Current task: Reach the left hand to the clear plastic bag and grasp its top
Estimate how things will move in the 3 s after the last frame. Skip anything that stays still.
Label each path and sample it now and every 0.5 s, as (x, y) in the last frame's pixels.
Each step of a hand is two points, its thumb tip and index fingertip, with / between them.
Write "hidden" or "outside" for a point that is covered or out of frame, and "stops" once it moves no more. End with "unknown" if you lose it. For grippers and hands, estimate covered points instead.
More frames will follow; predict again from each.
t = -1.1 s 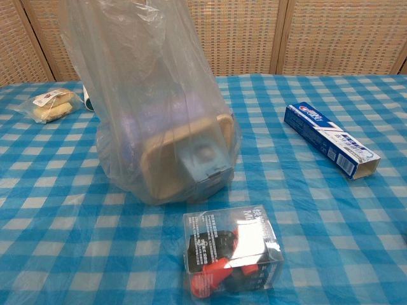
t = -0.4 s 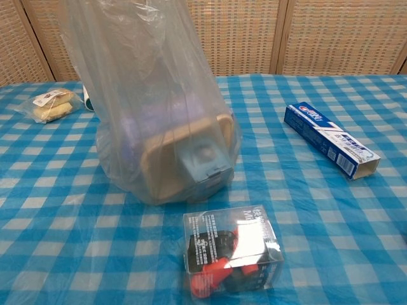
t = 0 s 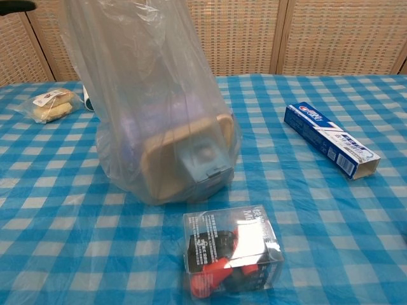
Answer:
clear plastic bag with items: (155, 103) (158, 104) (157, 104) (158, 104) (163, 104) (170, 104) (175, 104)
left black robot hand: (35, 6)/(31, 0) (102, 0)/(111, 2) (106, 0)/(110, 14) (137, 1)/(130, 15) (154, 0)/(153, 6) outside outside

